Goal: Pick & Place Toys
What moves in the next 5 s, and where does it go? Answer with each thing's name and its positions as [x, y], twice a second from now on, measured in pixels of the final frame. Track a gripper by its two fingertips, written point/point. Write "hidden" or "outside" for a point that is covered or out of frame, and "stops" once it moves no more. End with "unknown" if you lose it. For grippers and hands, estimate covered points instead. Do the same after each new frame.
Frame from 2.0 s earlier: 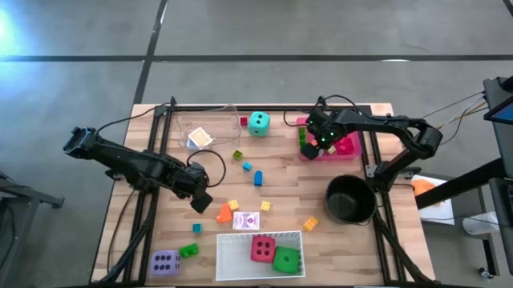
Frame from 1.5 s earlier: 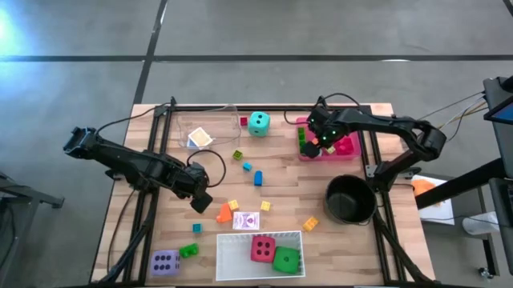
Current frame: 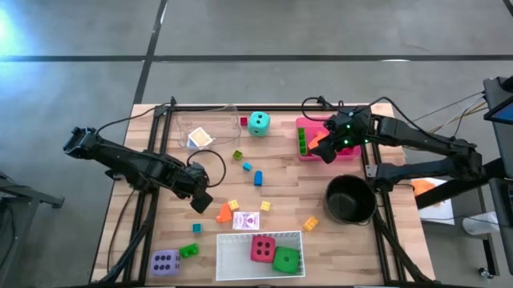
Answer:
robot's left gripper: [194, 192]/[204, 201] [194, 192]/[204, 201] [195, 192]/[205, 201] [198, 197]/[207, 205] [193, 213]/[201, 223] [185, 235]/[188, 249] [186, 238]/[189, 253] [187, 242]/[190, 257] [187, 242]/[189, 257] [189, 241]/[191, 255] [190, 243]/[191, 252]

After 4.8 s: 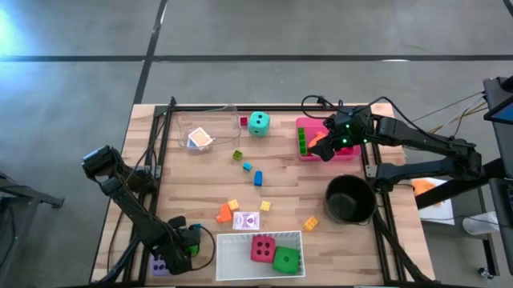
green toy block: [190, 250] [190, 249] [193, 239] [210, 215] [239, 177] [251, 158] [251, 155] [252, 156] [253, 155] [256, 156] [258, 156]
robot's left gripper: [189, 242]/[191, 252] [189, 243]/[191, 252] [194, 240]/[196, 248] [209, 215]/[212, 221] [245, 175]/[246, 181] [256, 158]/[258, 162] [257, 156]/[258, 160] [257, 157]/[257, 161] [258, 156]/[257, 160] [262, 158]/[262, 161] [264, 157]/[264, 162]
robot's right gripper: [308, 151]/[316, 144] [308, 151]/[316, 144] [307, 152]/[315, 146] [296, 141]/[300, 136] [283, 154]/[277, 147] [267, 161]/[261, 152] [260, 160]/[257, 147] [262, 157]/[261, 144] [256, 159]/[254, 146] [255, 157]/[253, 144] [254, 153]/[253, 145]

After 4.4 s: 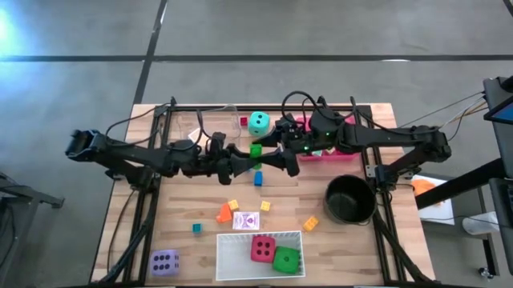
green toy block: [256, 156] [258, 156] [259, 156] [259, 155] [260, 155] [262, 154] [271, 156] [299, 135] [324, 139] [329, 145] [329, 147]
robot's left gripper: [261, 158]/[260, 161] [264, 157]/[264, 162] [264, 156]/[264, 160] [264, 155]/[264, 159] [264, 154]/[264, 160] [264, 158]/[264, 164] [258, 160]/[259, 167] [240, 171]/[246, 175] stops
robot's right gripper: [255, 158]/[253, 144] [254, 154]/[253, 144] [254, 153]/[253, 147] [255, 154]/[253, 147] [255, 154]/[253, 148] [258, 155]/[257, 148] [266, 156]/[265, 150] [289, 132]/[292, 128] [318, 134]/[324, 131] [323, 144]/[329, 141] [324, 147]/[330, 145]

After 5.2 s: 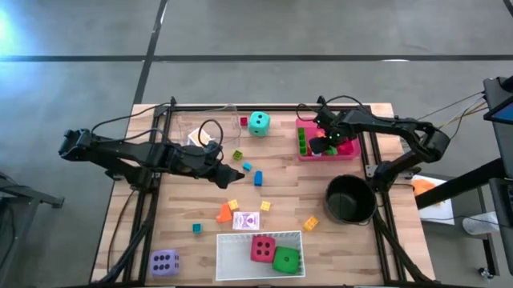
robot's left gripper: [239, 172]/[245, 176] [239, 172]/[245, 176] [238, 172]/[245, 176] [228, 180]/[236, 184] [211, 209]/[215, 216] [181, 234]/[186, 241] [173, 239]/[179, 255] [168, 245]/[171, 264] [166, 248]/[166, 269] [166, 252]/[164, 274] [166, 254]/[164, 271]

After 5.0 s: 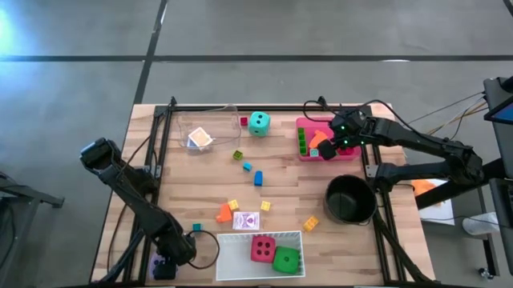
large purple die: [164, 265] [164, 265] [163, 263] [188, 250] [202, 242] [215, 243] [227, 252] [234, 255] [233, 252] stops
robot's left gripper: [166, 254]/[164, 271] [165, 255]/[164, 269] [167, 253]/[166, 266] [187, 240]/[187, 250] [195, 235]/[193, 242] [211, 230]/[210, 235] [226, 241]/[225, 243] [230, 250]/[230, 250] [233, 254]/[233, 255] [238, 247]/[238, 247] [238, 220]/[238, 220]
robot's right gripper: [317, 149]/[329, 141] [316, 150]/[328, 142] [314, 148]/[326, 141] [313, 147]/[325, 140] [312, 148]/[324, 142] [307, 154]/[317, 147] [300, 158]/[308, 150] [300, 161]/[308, 153] [300, 166]/[308, 158] [300, 166]/[308, 158] [298, 163]/[304, 153]

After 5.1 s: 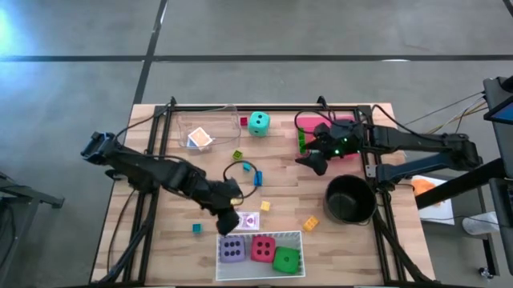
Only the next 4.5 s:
robot's left gripper: [239, 216]/[239, 216] [219, 196]/[228, 202] [188, 214]/[191, 231] [188, 222]/[189, 238] [195, 220]/[197, 236] [198, 218]/[198, 235] [201, 223]/[200, 236] [200, 226]/[200, 233] [199, 224]/[199, 237] [199, 221]/[200, 234]
robot's right gripper: [296, 161]/[301, 149] [283, 156]/[288, 141] [281, 155]/[286, 140] [277, 149]/[284, 136] stops

